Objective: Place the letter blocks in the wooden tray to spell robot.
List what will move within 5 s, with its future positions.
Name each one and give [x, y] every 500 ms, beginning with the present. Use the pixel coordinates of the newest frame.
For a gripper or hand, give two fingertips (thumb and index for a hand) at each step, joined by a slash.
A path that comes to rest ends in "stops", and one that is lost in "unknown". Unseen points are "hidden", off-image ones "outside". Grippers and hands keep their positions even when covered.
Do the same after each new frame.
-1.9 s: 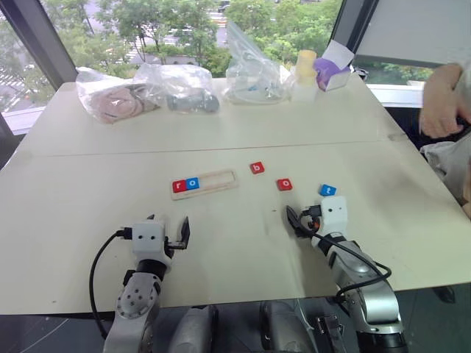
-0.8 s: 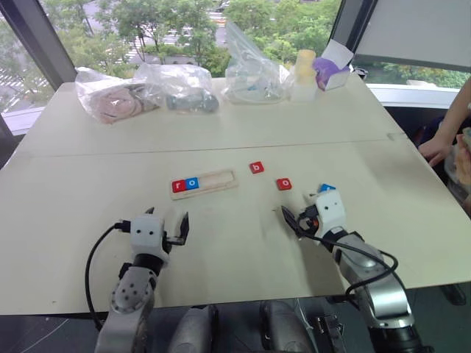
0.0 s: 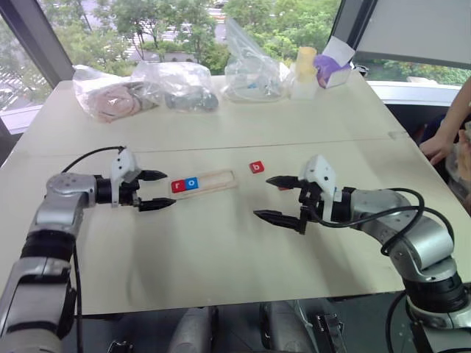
wooden tray: [204, 185] [204, 185] [204, 185] [208, 188] [226, 203] [245, 219] [249, 232] [246, 234] [238, 234] stops
red letter r block: [178, 186] [177, 185] [178, 185] [182, 188] [200, 202] [219, 216] [221, 229] [218, 233] [210, 235] stops
blue letter o block: [191, 183] [191, 183] [191, 183] [195, 185] [214, 200] [233, 215] [236, 228] [233, 231] [225, 232] stops
red letter b block: [257, 168] [257, 168] [257, 168] [257, 168] [259, 168] [261, 168] [261, 168] [257, 168] [247, 167] stops
blue letter t block: hidden hidden hidden hidden hidden hidden [332, 193] [331, 192] hidden hidden [319, 188]
left gripper: [168, 176]/[177, 201] [174, 173]/[181, 198] [175, 176]/[181, 198] [179, 180]/[184, 202] [197, 193]/[201, 217] [216, 206]/[218, 232] [217, 218]/[223, 246] [206, 224]/[214, 255] [173, 231]/[185, 261] [172, 217]/[187, 245] [171, 203]/[188, 230]
right gripper: [253, 212]/[266, 181] [254, 214]/[268, 182] [259, 214]/[274, 182] [261, 213]/[277, 183] [257, 211]/[274, 179] [254, 208]/[271, 176] [251, 208]/[268, 177] [247, 198]/[265, 171] [233, 174]/[252, 159] [230, 170]/[252, 158] [226, 166]/[251, 157]
human hand on the left: [432, 163]/[422, 157] [431, 163]/[420, 156] [431, 163]/[421, 156] [433, 164]/[422, 157] [436, 167]/[425, 159] [439, 169]/[428, 161] [438, 168]/[427, 160] [433, 165]/[422, 157] [419, 157]/[408, 148] stops
human hand on the right: [461, 132]/[469, 140] [455, 135]/[467, 149] [456, 134]/[467, 149] [452, 134]/[466, 150] [455, 137]/[468, 152] [458, 141]/[469, 154] [458, 139]/[469, 154] [449, 136]/[465, 151] [435, 135]/[458, 150] [437, 136]/[459, 150] [440, 137]/[460, 151]

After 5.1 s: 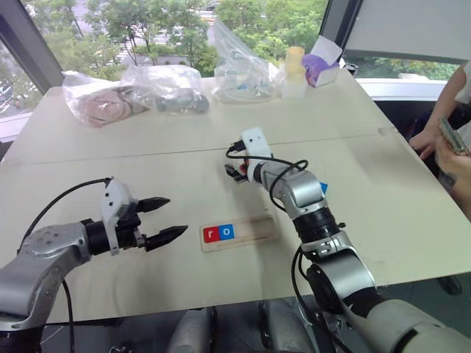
red letter b block: [247, 167] [247, 168] [254, 168] [296, 210] [304, 218] [304, 218] [308, 219] [294, 219] [296, 224] [298, 225] [294, 224]
left gripper: [171, 200]/[188, 227] [173, 202]/[190, 228] [174, 203]/[191, 229] [183, 203]/[197, 232] [187, 202]/[201, 232] [188, 201]/[202, 231] [188, 204]/[202, 234] [188, 201]/[203, 231] stops
right gripper: [225, 165]/[251, 157] [233, 169]/[253, 162] [246, 171]/[260, 164] [285, 212]/[299, 199] [288, 218]/[307, 204] [299, 230]/[303, 201] [300, 232]/[297, 211] [284, 229]/[283, 212] [287, 234]/[283, 209] [296, 237]/[291, 208] [296, 232]/[294, 216]
human hand on the left: [422, 158]/[411, 149] [421, 158]/[411, 149] [424, 159]/[413, 150] [426, 160]/[416, 151] [426, 160]/[416, 151] [430, 160]/[416, 150] [436, 167]/[422, 154] stops
human hand on the right: [440, 137]/[460, 151] [438, 136]/[459, 151] [442, 137]/[462, 153] [446, 138]/[464, 154] [446, 138]/[464, 154] [446, 138]/[464, 154] [450, 134]/[467, 154] stops

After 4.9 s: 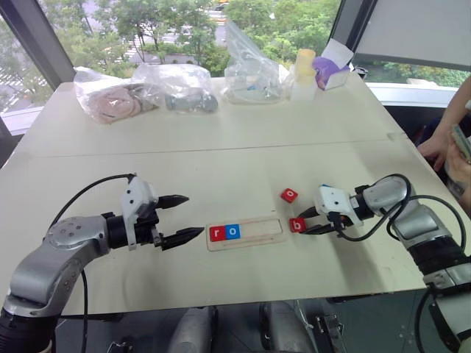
red letter b block: [297, 225] [280, 222] [250, 231] stops
red letter o block: [289, 195] [288, 195] hidden [289, 195] [289, 195] hidden hidden hidden [287, 195] [290, 195] [300, 202]
left gripper: [190, 199]/[205, 229] [190, 198]/[205, 228] [191, 207]/[206, 238] [192, 205]/[207, 237] [192, 203]/[207, 236] [193, 201]/[208, 232] [195, 200]/[210, 231] [197, 200]/[212, 231] [200, 201]/[214, 232] [201, 200]/[216, 231] [204, 199]/[218, 231]
right gripper: [300, 232]/[297, 217] [283, 230]/[280, 213] [253, 238]/[251, 222] [251, 237]/[249, 221] [252, 243]/[246, 217] [250, 241]/[245, 210] [253, 234]/[252, 204] [264, 215]/[271, 189] [276, 196]/[291, 175] [278, 205]/[296, 188] [292, 206]/[304, 195]

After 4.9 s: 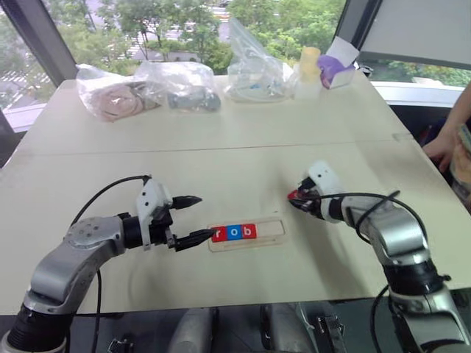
red letter o block: [296, 196] [316, 226] [315, 226] [313, 225] [310, 225] [301, 225] [281, 226] [262, 228] stops
right gripper: [288, 200]/[300, 189] [308, 229]/[319, 218] [316, 241]/[326, 216] [317, 239]/[319, 208] [311, 234]/[308, 211] [300, 234]/[298, 217] [280, 235]/[278, 218] [261, 236]/[259, 220] [257, 236]/[255, 220] [257, 235]/[254, 213] [257, 235]/[252, 204]
human hand on the right: [457, 138]/[470, 155] [458, 139]/[470, 157] [455, 136]/[469, 155] [452, 134]/[468, 154] [449, 138]/[466, 155] [448, 141]/[465, 157] [449, 144]/[465, 159] [450, 147]/[466, 161] [452, 135]/[467, 157] stops

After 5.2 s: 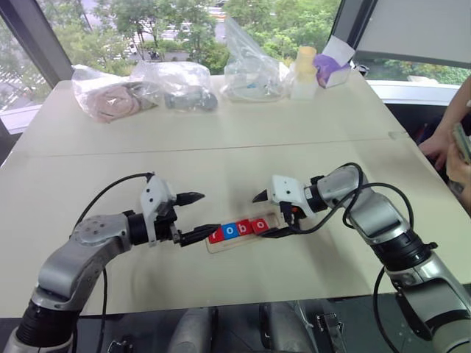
red letter o block: [260, 226] [257, 223] [257, 222] [256, 221] [255, 221] [255, 221] [255, 221] [255, 221] [255, 221] [254, 221] [249, 222]
blue letter t block: hidden hidden hidden hidden hidden [327, 190] [327, 190] [325, 191] [317, 192] [316, 191] hidden
right gripper: [257, 235]/[252, 202] [256, 233]/[254, 202] [255, 232]/[253, 201] [256, 229]/[254, 199] [258, 229]/[256, 199] [302, 193]/[315, 166] [315, 198]/[334, 179] [309, 194]/[332, 181] [297, 189]/[326, 183] [296, 186]/[323, 185] [296, 199]/[313, 193]
human hand on the left: [438, 169]/[422, 156] [436, 167]/[421, 155] [437, 168]/[422, 155] [436, 168]/[422, 155] [437, 168]/[422, 155] [436, 167]/[421, 154] [436, 167]/[421, 154] [437, 168]/[422, 155] [435, 167]/[421, 154] [433, 167]/[418, 153] [427, 163]/[411, 149]
human hand on the right: [452, 135]/[467, 155] [451, 130]/[467, 149] [454, 130]/[467, 147] [452, 129]/[467, 148] [453, 130]/[467, 149] [452, 129]/[467, 149] [451, 129]/[467, 149] [452, 130]/[468, 151] [450, 129]/[467, 150] [447, 130]/[465, 151] [440, 127]/[460, 150]

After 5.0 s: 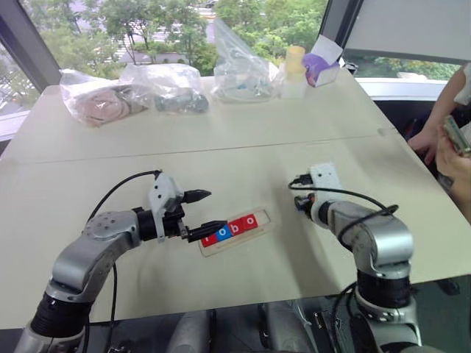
blue letter t block: hidden [298, 217] [302, 219] [303, 220] [291, 216] [275, 217] [268, 219] [268, 223] stops
right gripper: [296, 199]/[313, 193] [276, 217]/[300, 204] [297, 227]/[308, 200] [300, 230]/[303, 204] [289, 225]/[289, 208] [275, 225]/[273, 209] [268, 227]/[266, 211] [268, 231]/[265, 214] stops
human hand on the left: [427, 163]/[411, 149] [427, 163]/[411, 149] [437, 168]/[422, 155] stops
human hand on the right: [440, 127]/[460, 150] [440, 127]/[460, 150] [451, 131]/[467, 152] stops

